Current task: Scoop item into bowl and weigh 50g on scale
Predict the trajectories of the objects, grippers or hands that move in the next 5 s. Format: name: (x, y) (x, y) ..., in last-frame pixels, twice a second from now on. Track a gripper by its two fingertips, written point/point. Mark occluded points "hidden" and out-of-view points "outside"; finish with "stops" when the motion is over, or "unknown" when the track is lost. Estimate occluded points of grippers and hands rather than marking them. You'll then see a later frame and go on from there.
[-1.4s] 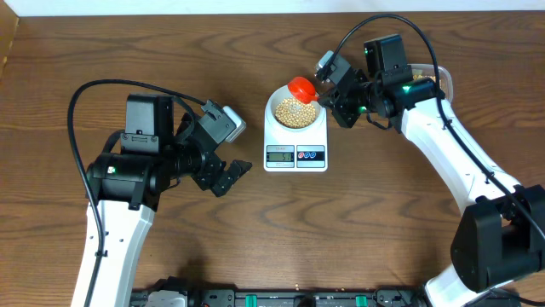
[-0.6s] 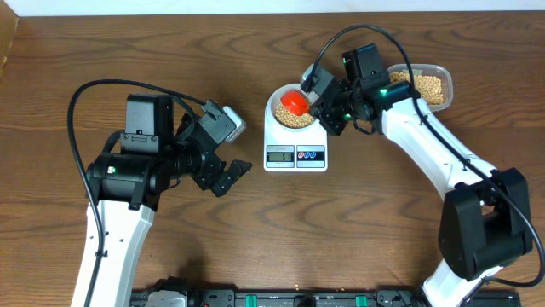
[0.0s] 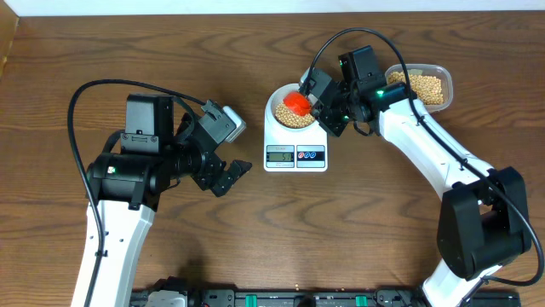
red measuring scoop: (307, 107) (308, 106) (309, 105) (311, 104) (311, 101) (311, 100) stops
robot's right gripper: (313, 113)/(313, 113) (310, 118)/(310, 118) (306, 119)/(306, 119) (319, 110)/(319, 110) (320, 107)/(320, 107) stops

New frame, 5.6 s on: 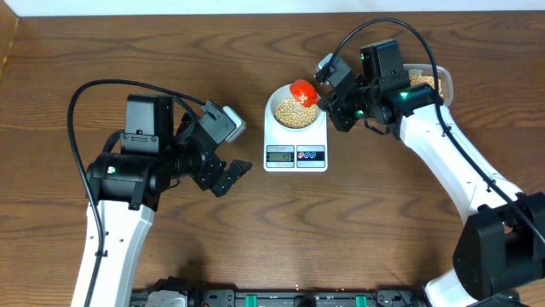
red measuring scoop: (313, 97) (313, 97) (311, 98) (310, 99) (314, 97) (321, 92) (356, 75) (427, 80) (453, 86) hidden hidden
robot's right gripper: (320, 104)/(320, 104) (320, 103)/(320, 103) (316, 105)/(316, 105) (318, 105)/(318, 105) (318, 105)/(318, 105) (318, 103)/(318, 103) (363, 83)/(363, 83) (429, 89)/(429, 89) (452, 96)/(452, 96) (448, 92)/(448, 92) (453, 85)/(453, 85)

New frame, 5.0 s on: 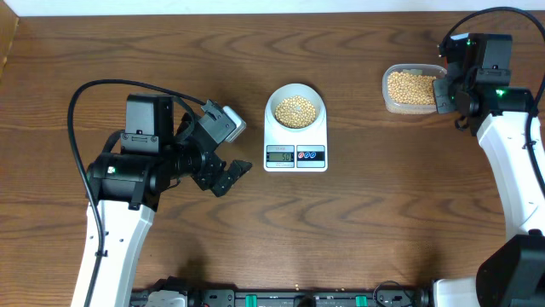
red measuring scoop: hidden (478, 114) (452, 132) (431, 155) (428, 166) (430, 171) stops
robot's right gripper: (453, 85)/(453, 85) (469, 92)/(469, 92) (450, 141)/(450, 141) (429, 162)/(429, 162) (430, 171)/(430, 172) (427, 171)/(437, 187) (429, 166)/(452, 191) (441, 150)/(466, 173) (450, 140)/(478, 161) (458, 125)/(491, 140) (460, 123)/(485, 142)

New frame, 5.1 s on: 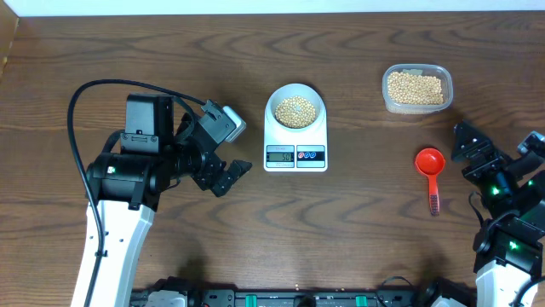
robot's right gripper: (460, 124)/(483, 143) (454, 125)/(476, 147) (437, 127)/(463, 146) (417, 126)/(453, 133) (399, 140)/(444, 138) (403, 160)/(448, 159) (402, 167)/(445, 166) (403, 169)/(446, 171) stops

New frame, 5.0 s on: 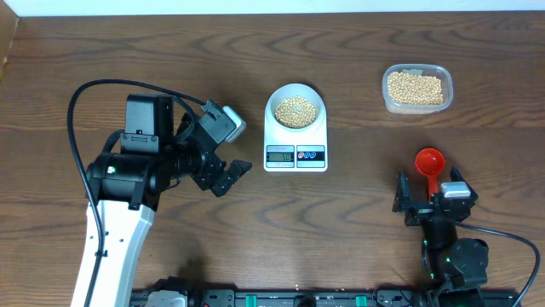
robot's left gripper: (221, 130)/(249, 164) (221, 130)/(249, 164) (221, 130)/(249, 164) (221, 130)/(249, 164) (217, 130)/(247, 168) (202, 155)/(240, 200) (198, 185)/(242, 222) (199, 175)/(241, 202) (180, 169)/(224, 183) (175, 169)/(219, 180) (160, 173)/(204, 175)

